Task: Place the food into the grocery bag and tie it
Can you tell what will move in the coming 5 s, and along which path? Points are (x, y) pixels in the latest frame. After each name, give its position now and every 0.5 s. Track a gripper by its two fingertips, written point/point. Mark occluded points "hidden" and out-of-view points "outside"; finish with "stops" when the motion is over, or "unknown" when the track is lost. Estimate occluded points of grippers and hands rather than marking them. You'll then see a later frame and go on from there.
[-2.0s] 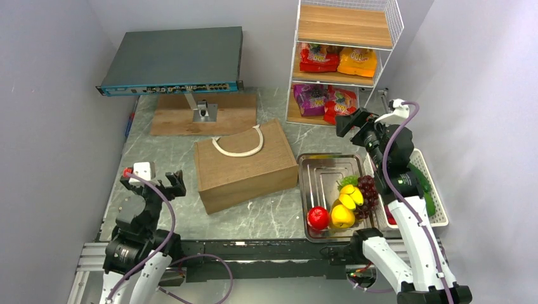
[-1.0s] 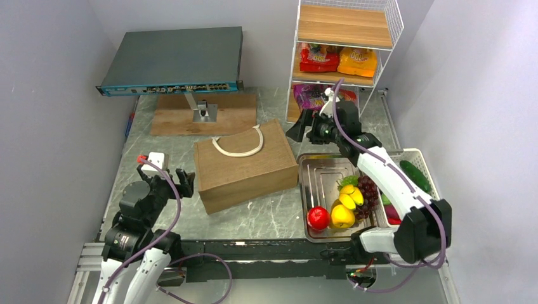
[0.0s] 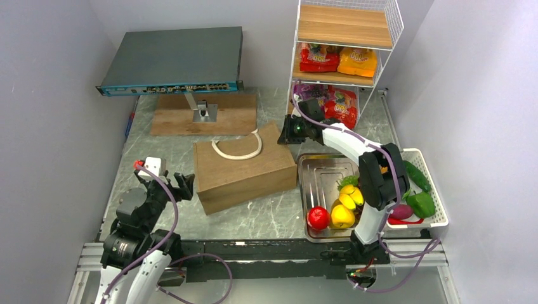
brown jute grocery bag: (245, 168) (245, 171) (250, 185) (251, 188) (251, 189) (250, 190) (250, 191) (250, 194) (250, 203) (250, 213) (250, 220)
robot's left gripper: (169, 171)/(193, 174) (169, 171)/(194, 174) (169, 161)/(195, 162) (209, 150)/(225, 172) (236, 139)/(239, 164) (253, 137)/(251, 153) (260, 148)/(258, 154) (259, 158)/(259, 158) (259, 178)/(259, 178) (260, 197)/(260, 197) (261, 212)/(261, 212)
robot's right gripper: (278, 142)/(281, 143) (276, 142)/(277, 142) (284, 161)/(285, 161) (285, 166)/(285, 166) (285, 169)/(285, 168) (285, 172)/(285, 172) (285, 173)/(285, 172) (282, 176)/(292, 161) (294, 142)/(317, 130) (273, 159)/(296, 147) (259, 182)/(275, 168)

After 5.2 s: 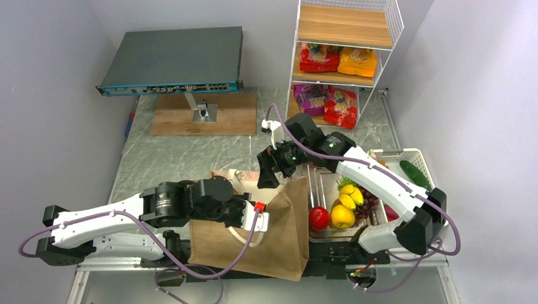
brown jute grocery bag: (250, 223) (249, 228) (247, 222) (248, 208) (250, 175) (246, 181) (240, 202) (239, 202) (244, 197) (252, 188) (258, 182)
robot's left gripper: (260, 213)/(260, 213) (257, 215)/(257, 215) (254, 202)/(254, 202) (257, 180)/(257, 180) (265, 144)/(265, 144) (262, 191)/(262, 191) (251, 210)/(251, 210) (251, 211)/(251, 211) (247, 194)/(245, 214) (227, 166)/(244, 192) (194, 158)/(223, 167)
robot's right gripper: (258, 186)/(273, 172) (269, 195)/(269, 194) (271, 156)/(271, 155) (280, 134)/(302, 127) (297, 132)/(319, 129) (300, 134)/(321, 130) (265, 162)/(280, 153) (255, 166)/(264, 160) (261, 164)/(262, 164) (274, 161)/(274, 161) (282, 157)/(282, 157)

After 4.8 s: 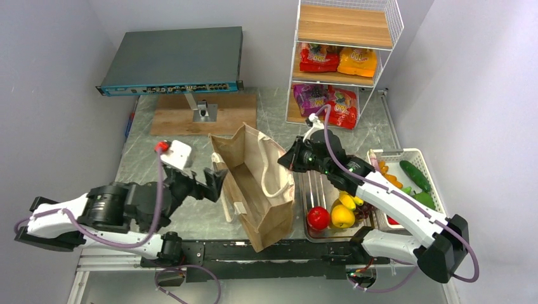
brown jute grocery bag: (256, 185) (262, 176) (263, 175) (264, 175) (264, 170) (261, 161) (261, 163) (254, 162) (246, 161) (247, 159) (251, 156)
robot's left gripper: (199, 155)/(228, 169) (204, 163)/(234, 164) (220, 166)/(243, 166) (237, 164)/(237, 164) (243, 159)/(243, 159) (246, 148)/(246, 148) (251, 150)/(251, 150) (246, 149)/(246, 149) (243, 149)/(243, 149) (242, 150)/(242, 150) (237, 144)/(237, 144)
robot's right gripper: (280, 160)/(280, 160) (287, 156)/(287, 156) (288, 155)/(289, 155) (287, 155)/(293, 157) (276, 127)/(295, 127) (266, 139)/(285, 138) (269, 147)/(288, 147) (271, 149)/(288, 150) (271, 151)/(284, 152) (274, 152)/(275, 152) (270, 139)/(271, 139)

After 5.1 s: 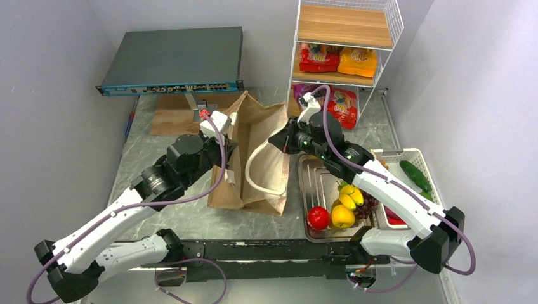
brown jute grocery bag: (251, 155) (256, 151) (240, 154) (220, 153) (206, 160) (231, 151) (228, 154) (232, 153) (236, 149) (234, 145) (230, 151)
robot's left gripper: (236, 143)/(236, 143) (229, 141)/(229, 141) (215, 135)/(215, 135) (195, 126)/(195, 126) (198, 129)/(198, 129) (211, 128)/(211, 128) (218, 131)/(218, 131) (217, 134)/(217, 134) (205, 132)/(227, 136) (194, 132)/(221, 139) (212, 140)/(220, 142)
robot's right gripper: (271, 139)/(271, 139) (284, 140)/(284, 139) (276, 162)/(276, 162) (276, 169)/(275, 167) (284, 158)/(297, 154) (279, 156)/(296, 158) (262, 156)/(279, 160) (268, 156)/(268, 156) (266, 142)/(267, 142) (264, 149)/(265, 149) (264, 151)/(265, 151)

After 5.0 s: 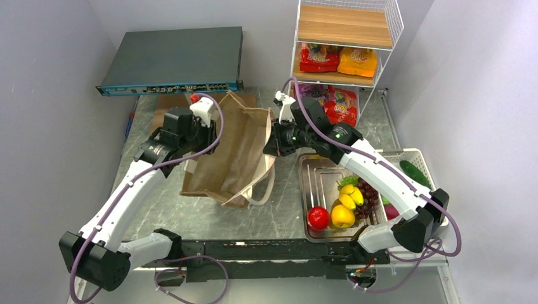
brown jute grocery bag: (230, 151) (232, 149) (239, 141) (236, 140) (237, 139) (235, 140) (237, 142) (238, 144) (238, 144) (230, 141) (232, 142)
robot's left gripper: (213, 140)/(219, 142) (210, 142)/(210, 142) (207, 140)/(220, 142) (216, 141)/(216, 141) (220, 142)/(220, 142) (195, 137)/(195, 137) (192, 138)/(192, 138) (203, 142)/(203, 142) (208, 139)/(208, 139) (202, 140)/(202, 140) (210, 142)/(210, 142)
robot's right gripper: (264, 151)/(265, 151) (275, 140)/(275, 140) (274, 138)/(274, 138) (267, 140)/(268, 140) (268, 139)/(268, 139) (272, 141)/(272, 141) (267, 145)/(281, 144) (287, 127)/(311, 125) (316, 106)/(340, 114) (320, 86)/(338, 99) (329, 79)/(337, 95)

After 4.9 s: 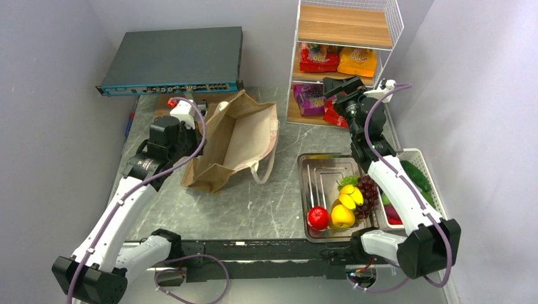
robot's right gripper: (326, 78)/(338, 94) (324, 79)/(329, 96) (321, 64)/(323, 80) (318, 60)/(319, 76) (320, 56)/(319, 71) (319, 63)/(319, 64) (320, 70)/(320, 71) (320, 68)/(319, 87) (316, 75)/(316, 81) (317, 78)/(317, 83) (322, 72)/(322, 73)

